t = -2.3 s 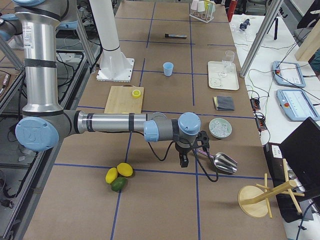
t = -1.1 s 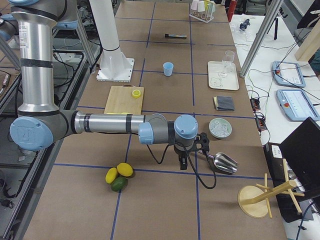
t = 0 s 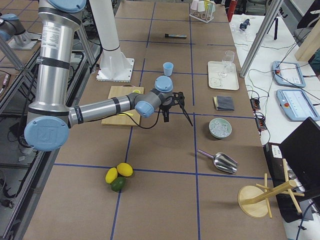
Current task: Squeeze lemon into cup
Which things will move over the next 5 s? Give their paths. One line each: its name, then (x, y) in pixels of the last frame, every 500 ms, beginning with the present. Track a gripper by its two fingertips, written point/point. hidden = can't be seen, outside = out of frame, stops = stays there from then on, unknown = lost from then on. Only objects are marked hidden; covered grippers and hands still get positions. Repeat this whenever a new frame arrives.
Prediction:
yellow lemon slice: (137, 92) (137, 92) (137, 92) (137, 92) (137, 92) (137, 92) (137, 92) (137, 93) (137, 93) (140, 90) (142, 87)
robot's right gripper: (165, 108)/(167, 121) (153, 92)/(152, 103) (147, 85)/(145, 95) (142, 85)/(141, 95) (140, 87)/(138, 96) (138, 89)/(136, 98) (137, 91)/(135, 99) (137, 92)/(136, 98) (137, 91)/(136, 97) (137, 90)/(136, 95) (141, 85)/(140, 91)

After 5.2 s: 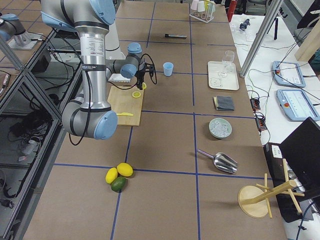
yellow lemon slice: (143, 86) (155, 74) (167, 63) (169, 63) (170, 63) hidden hidden hidden hidden hidden hidden
robot's left gripper: outside/(180, 3) (183, 0)/(180, 3) (182, 0)/(179, 3) (182, 0)/(179, 3) (182, 0)/(179, 3) (182, 0)/(179, 3) (182, 4)/(180, 7) (182, 21)/(181, 25) (180, 31)/(179, 35) (179, 34)/(178, 38) (179, 35)/(179, 38)
robot's right gripper: (145, 81)/(143, 87) (157, 68)/(155, 74) (166, 61)/(165, 67) (169, 60)/(168, 66) (170, 61)/(168, 67) (170, 61)/(168, 68) (169, 59)/(167, 67) (169, 66)/(167, 76) (168, 76)/(166, 86) stops

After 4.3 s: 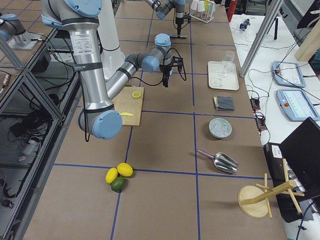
steel muddler with black tip: (176, 36) (176, 36) (176, 36) (178, 38) (180, 42) (181, 40) (182, 38) (180, 41) (179, 45) (177, 51) (175, 55)
robot's left gripper: (179, 33)/(179, 37) (179, 34)/(179, 38) (179, 36)/(179, 37) (183, 34)/(183, 36) (184, 40)/(184, 41) (185, 42)/(184, 43) (184, 36)/(184, 37) (183, 39)/(182, 41) (182, 44)/(182, 46) (181, 49)/(180, 51) (179, 53)/(178, 54)
robot's right gripper: (168, 76)/(166, 87) (168, 76)/(166, 87) (168, 77)/(166, 87) (168, 77)/(167, 87) (169, 78)/(167, 89) (172, 83)/(170, 94) stops

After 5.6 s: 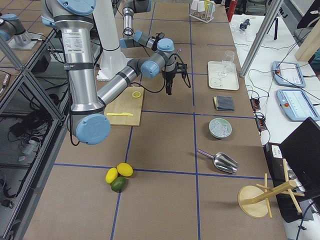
steel muddler with black tip: (174, 59) (174, 59) (175, 51) (176, 42) (182, 36) (191, 33) (186, 33) (181, 32) (177, 32) (176, 34) (174, 36)
robot's left gripper: (179, 56)/(178, 58) (178, 56)/(177, 58) (178, 52)/(176, 54) (179, 36)/(178, 38) (188, 35)/(187, 37) (196, 30)/(195, 33) (187, 30)/(187, 31) (181, 30)/(181, 32) (180, 31)/(180, 33) (178, 35)/(178, 37) (177, 36)/(177, 38)

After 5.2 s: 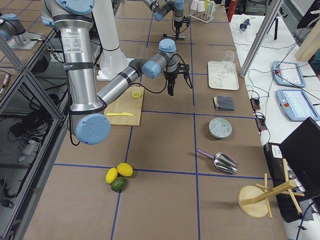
robot's left gripper: (177, 36)/(177, 38) (177, 36)/(177, 38) (177, 36)/(177, 38) (177, 35)/(177, 39) (181, 27)/(179, 32) (185, 10)/(182, 15) outside/(180, 3) outside outside stops
robot's right gripper: (173, 85)/(172, 95) (173, 84)/(172, 95) (173, 84)/(172, 95) (173, 83)/(171, 94) (173, 86)/(171, 97) (176, 105)/(176, 118) (177, 134)/(178, 150) (174, 150)/(175, 167) (174, 152)/(175, 170) (176, 150)/(178, 167) (177, 148)/(180, 165)

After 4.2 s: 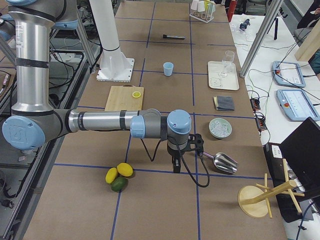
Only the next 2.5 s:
robot's right gripper: (174, 152)/(176, 169) (176, 149)/(178, 167) (178, 147)/(180, 164) (178, 143)/(181, 160) (175, 140)/(178, 157) (174, 139)/(177, 155)

